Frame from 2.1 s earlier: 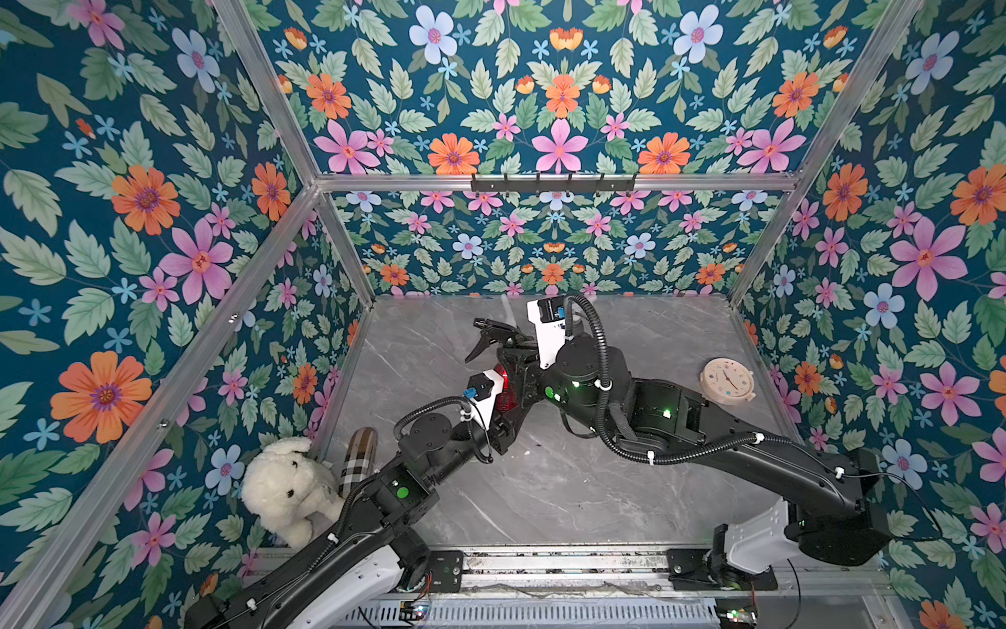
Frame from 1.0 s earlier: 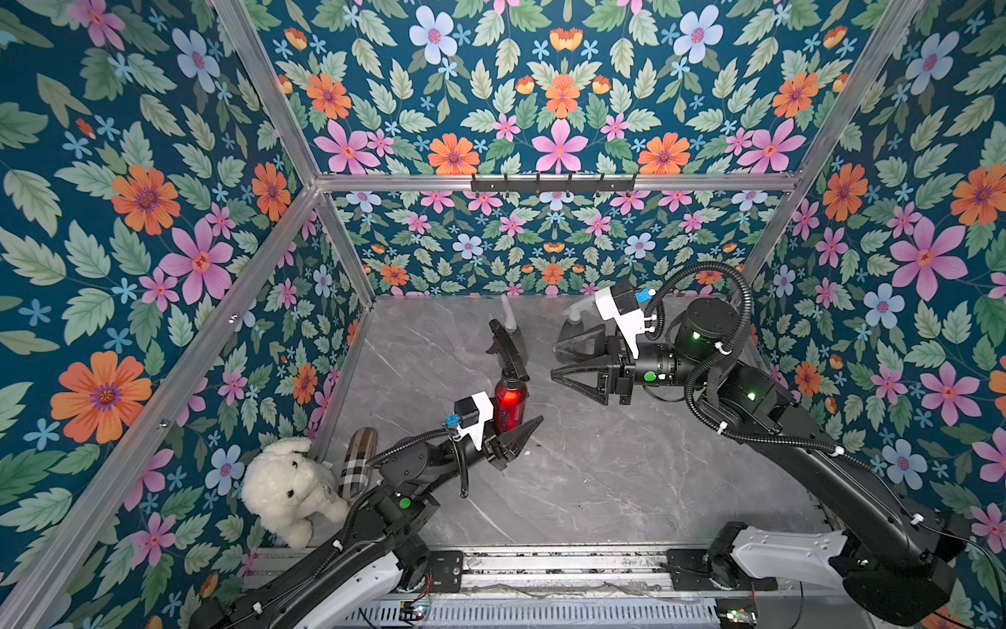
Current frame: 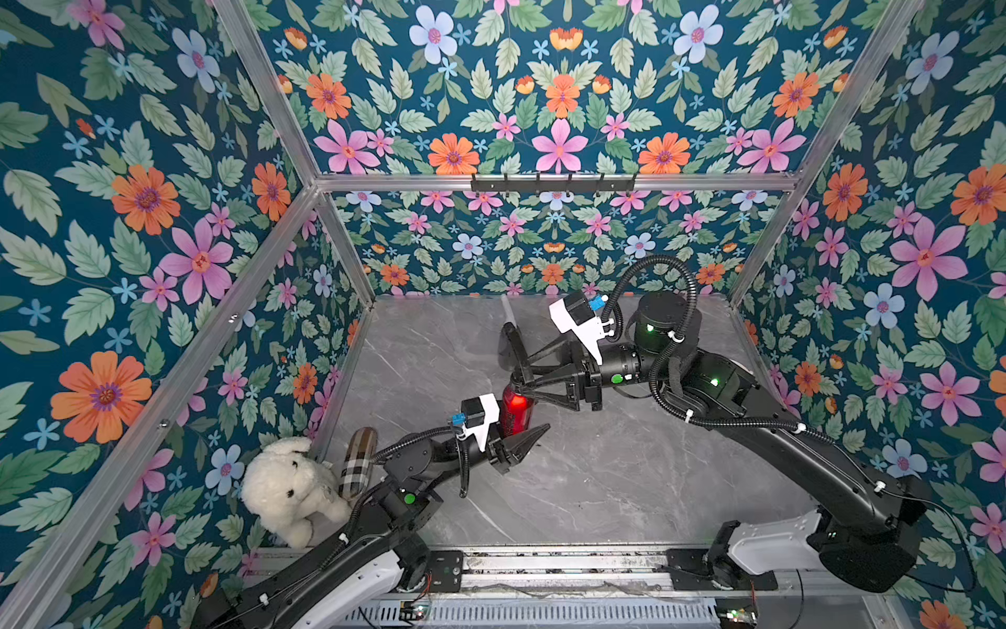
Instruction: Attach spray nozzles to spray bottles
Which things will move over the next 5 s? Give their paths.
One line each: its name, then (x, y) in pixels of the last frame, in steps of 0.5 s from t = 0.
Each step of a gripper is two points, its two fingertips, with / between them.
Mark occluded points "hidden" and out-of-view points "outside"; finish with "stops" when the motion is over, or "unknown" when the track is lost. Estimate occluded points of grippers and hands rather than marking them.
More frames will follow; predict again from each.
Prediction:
black spray nozzle: (516, 355) (511, 352) (512, 349) (506, 343) (506, 342) (517, 355) (523, 362) (522, 369) (517, 379) stops
left gripper: (514, 409)/(552, 425) (511, 406)/(550, 420) (506, 399)/(545, 414) (497, 395)/(527, 407) (499, 392)/(539, 402) (510, 403)/(550, 417) (516, 409)/(554, 426) stops
right gripper: (511, 387)/(520, 363) (505, 385)/(512, 366) (503, 381)/(512, 363) (495, 377)/(508, 362) (535, 391)/(554, 359) (563, 359)/(578, 325) (550, 350)/(563, 318) (534, 367)/(546, 333) (523, 395)/(534, 355) (517, 393)/(523, 359) (516, 392)/(523, 366)

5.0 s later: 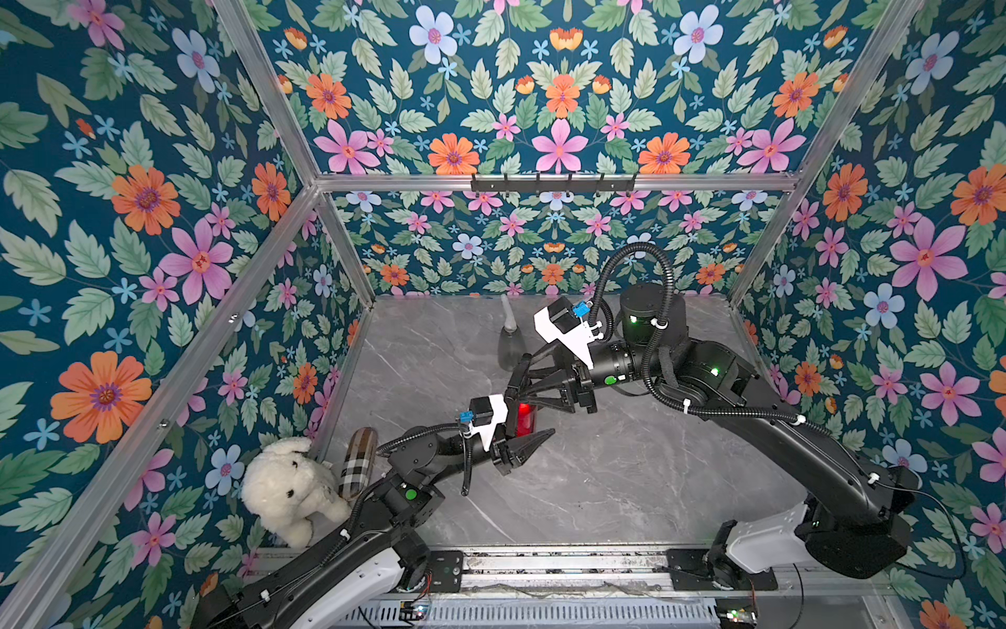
red spray bottle: (522, 417) (519, 415) (512, 407) (507, 400) (503, 393) (518, 403) (527, 411) (528, 415) (520, 406) (511, 397) (521, 401)
black spray nozzle: (517, 381) (512, 377) (501, 368) (496, 360) (492, 352) (508, 364) (519, 372) (519, 374) (506, 365) (497, 353) (509, 360)
left gripper: (519, 412)/(556, 429) (517, 409)/(556, 425) (509, 402)/(546, 415) (503, 397)/(536, 410) (497, 393)/(527, 404) (513, 402)/(548, 417) (525, 409)/(562, 426) (526, 411)/(564, 429) (516, 403)/(552, 419) (507, 394)/(541, 405) (517, 399)/(553, 413)
right gripper: (516, 392)/(523, 366) (511, 392)/(519, 373) (506, 391)/(517, 369) (508, 397)/(525, 366) (511, 403)/(533, 363) (529, 390)/(535, 358) (532, 386)/(532, 362) (520, 390)/(524, 372) (508, 381)/(516, 366) (502, 373)/(512, 355) (518, 383)/(526, 354)

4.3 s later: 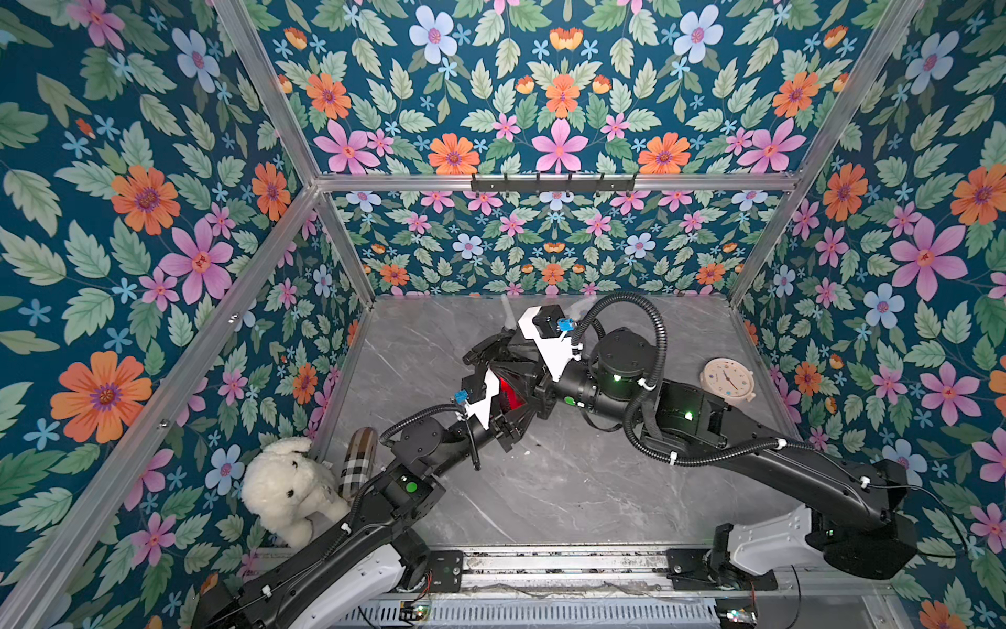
red spray bottle: (508, 395) (517, 399) (526, 404) (531, 410) (527, 408) (521, 403) (520, 392) (530, 401) (535, 408) (531, 399) (528, 391)
black spray nozzle: (492, 351) (504, 357) (516, 364) (524, 367) (518, 365) (510, 357) (509, 345) (521, 352) (526, 360) (522, 351) (519, 343)
left gripper: (503, 392)/(536, 403) (513, 397)/(548, 410) (523, 402)/(561, 417) (529, 408)/(567, 424) (525, 405)/(564, 419) (518, 399)/(554, 411) (512, 391)/(540, 402) (525, 400)/(561, 415) (532, 406)/(568, 422) (526, 397)/(558, 410) (521, 390)/(551, 400)
right gripper: (495, 370)/(506, 355) (512, 379)/(521, 355) (528, 389)/(535, 354) (524, 392)/(530, 362) (518, 387)/(525, 365) (510, 379)/(519, 363) (514, 390)/(531, 362) (534, 380)/(548, 348) (529, 382)/(535, 361) (522, 384)/(532, 359) (524, 382)/(539, 351)

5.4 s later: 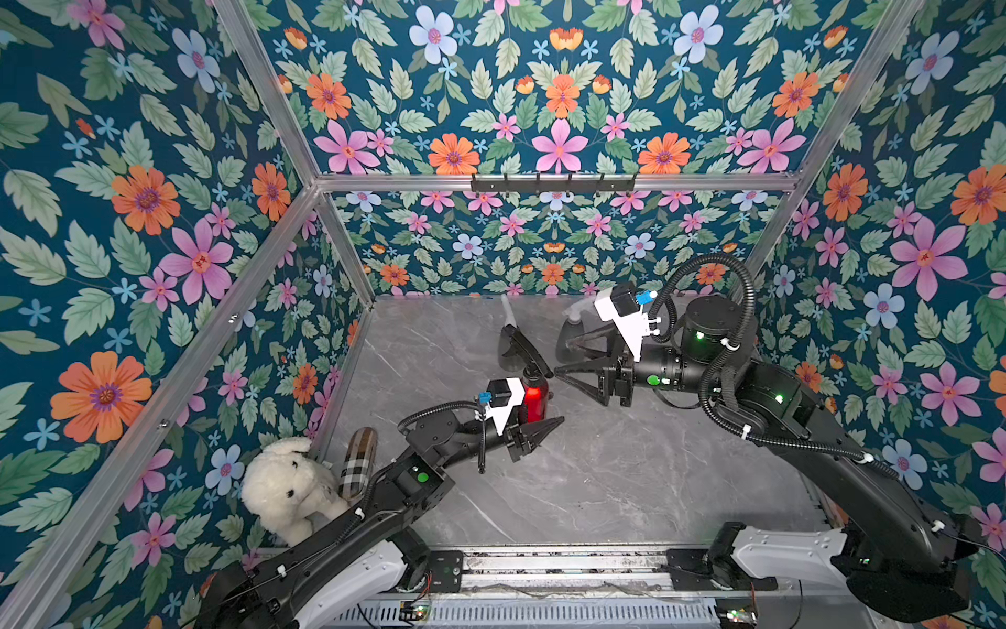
red spray bottle: (533, 401) (536, 406) (537, 407) (527, 390) (528, 387) (533, 396) (538, 409) (532, 405) (520, 386) (523, 374) (527, 376)
black spray nozzle: (525, 352) (528, 357) (529, 358) (519, 339) (524, 336) (530, 343) (540, 354) (530, 348) (514, 329) (520, 324) (524, 328)
left gripper: (528, 401)/(566, 417) (533, 406)/(569, 423) (533, 407)/(569, 423) (521, 389)/(551, 402) (522, 386)/(554, 398) (528, 396)/(566, 411) (534, 409)/(570, 427) (529, 404)/(567, 419) (513, 384)/(545, 394) (514, 375)/(540, 385) (517, 376)/(545, 386)
right gripper: (552, 371)/(564, 341) (540, 378)/(549, 356) (528, 381)/(535, 365) (517, 368)/(529, 353) (525, 374)/(542, 347) (546, 375)/(557, 348) (533, 387)/(542, 365) (522, 379)/(530, 361) (508, 361)/(521, 346) (521, 375)/(542, 350) (523, 365)/(543, 344)

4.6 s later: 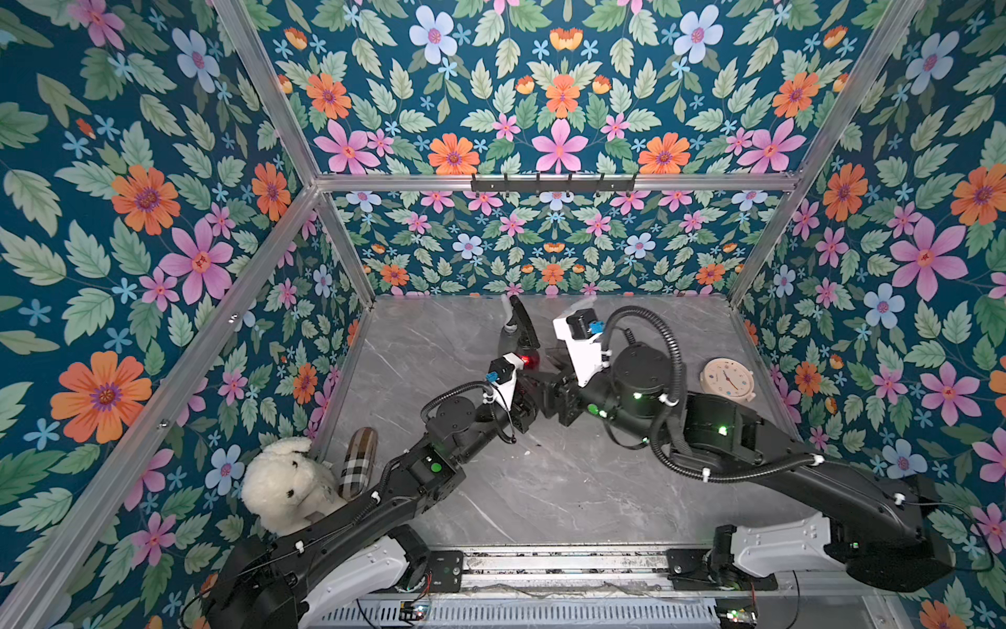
red spray bottle: (525, 373) (528, 377) (530, 381) (535, 385) (541, 391) stops
black spray nozzle: (522, 324) (525, 329) (527, 333) (532, 341) (539, 351) (541, 361) stops
left gripper: (516, 374)/(541, 384) (518, 377)/(546, 386) (520, 379)/(551, 389) (513, 385)/(548, 393) (501, 392)/(539, 398) (492, 393)/(532, 398) (489, 392)/(530, 396) (480, 383)/(522, 384) (420, 373)/(474, 366) (380, 383)/(443, 372) (382, 392)/(442, 382)
right gripper: (525, 379)/(547, 352) (522, 361)/(542, 342) (520, 344)/(538, 331) (523, 342)/(540, 333) (530, 350)/(547, 343) (532, 362)/(550, 355) (530, 368)/(552, 360) (555, 361)/(579, 348) (600, 345)/(626, 341) (633, 337)/(659, 344) (663, 354)/(689, 356)

